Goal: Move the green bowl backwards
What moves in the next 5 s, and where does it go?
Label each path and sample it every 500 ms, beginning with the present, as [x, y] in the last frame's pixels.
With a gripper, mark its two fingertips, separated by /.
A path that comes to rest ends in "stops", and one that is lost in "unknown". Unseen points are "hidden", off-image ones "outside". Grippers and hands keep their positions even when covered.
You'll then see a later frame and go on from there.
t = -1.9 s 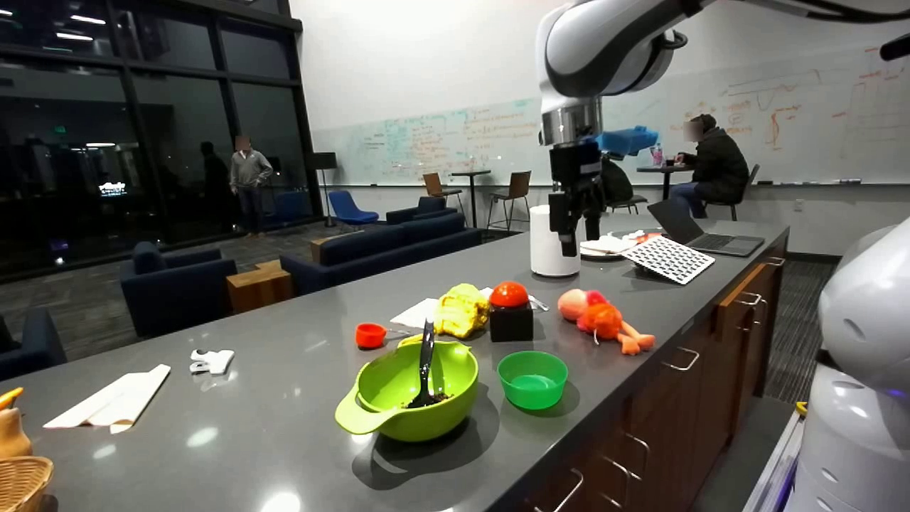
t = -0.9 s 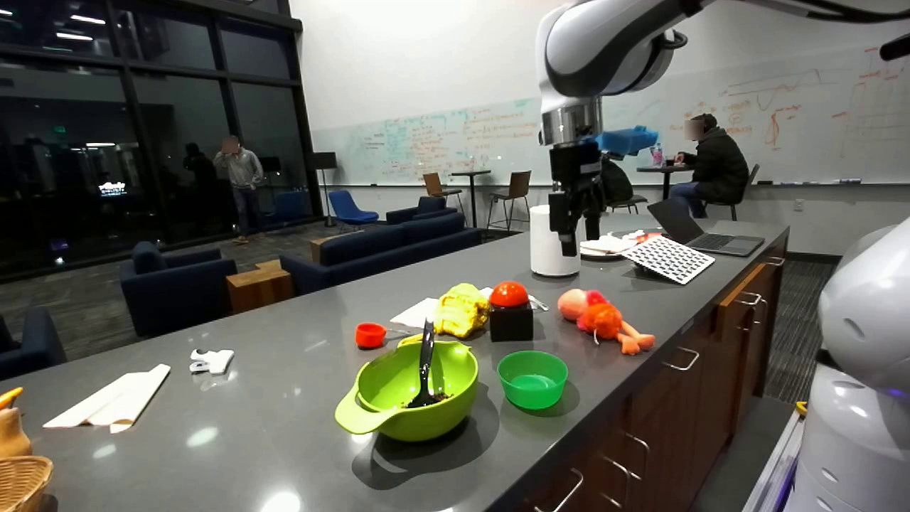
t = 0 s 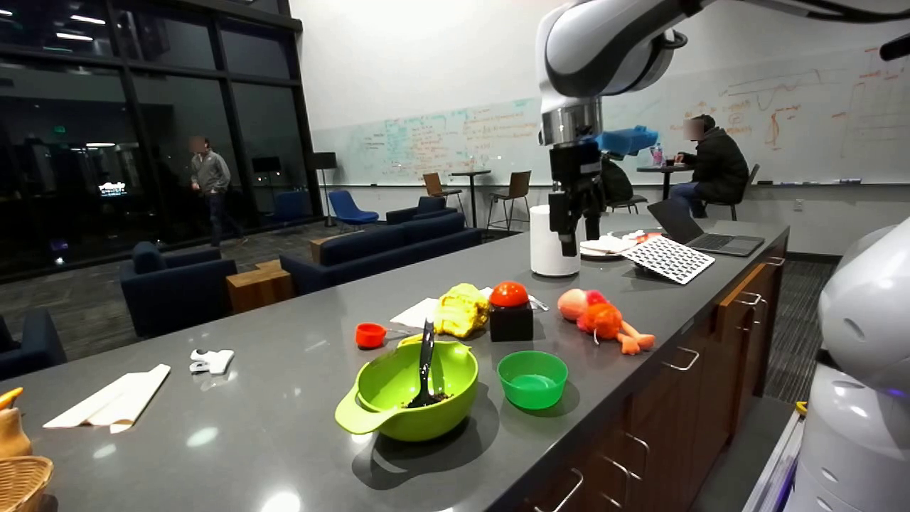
gripper: [592, 242]/[570, 256] [589, 243]/[567, 258] [550, 271]/[515, 284] [518, 291]/[472, 305] [518, 291]/[472, 305] [525, 311]/[480, 325] [526, 347]/[486, 364] [515, 373]/[487, 395] [517, 381]/[499, 406] [522, 397]/[507, 424] [515, 409]/[506, 425]

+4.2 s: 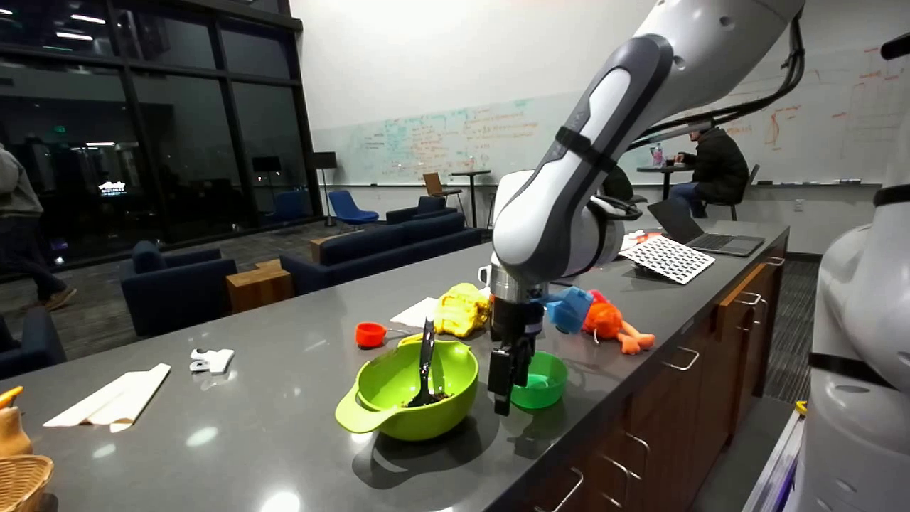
small translucent green bowl: [533, 380] [526, 382] [518, 384] [507, 377] [483, 333] [453, 301] [424, 287] [418, 281] [419, 296] [422, 318] [423, 323]
gripper: [519, 387]/[502, 413] [522, 403]/[509, 428] [509, 412]/[504, 422] [499, 404]/[498, 407] [489, 356]/[488, 357] [443, 317]/[442, 318] [412, 307]/[411, 307] [408, 284]/[407, 285] [407, 312]/[407, 313] [411, 328]/[411, 329] [412, 334]/[411, 334]

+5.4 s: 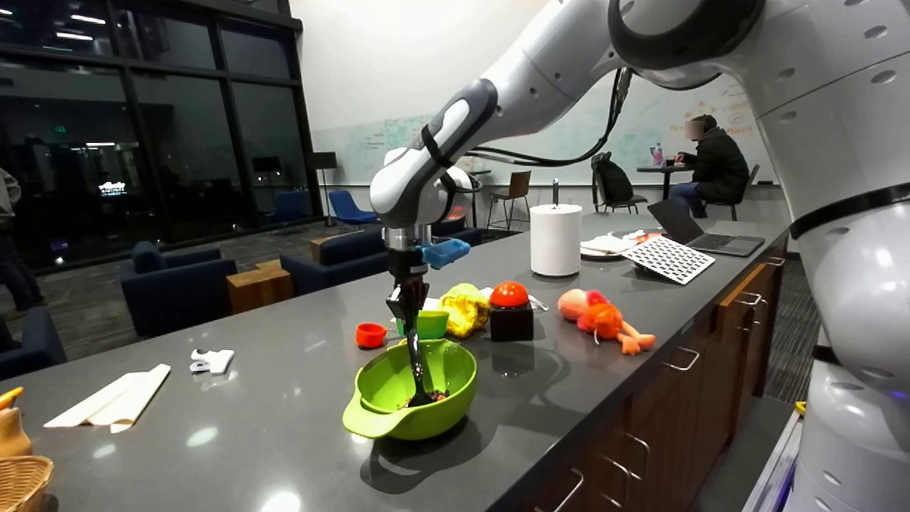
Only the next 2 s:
gripper: [411, 334]/[410, 334] [413, 327]/[404, 334] [419, 310]/[399, 326] [421, 267]/[392, 285] [481, 250]/[443, 265]

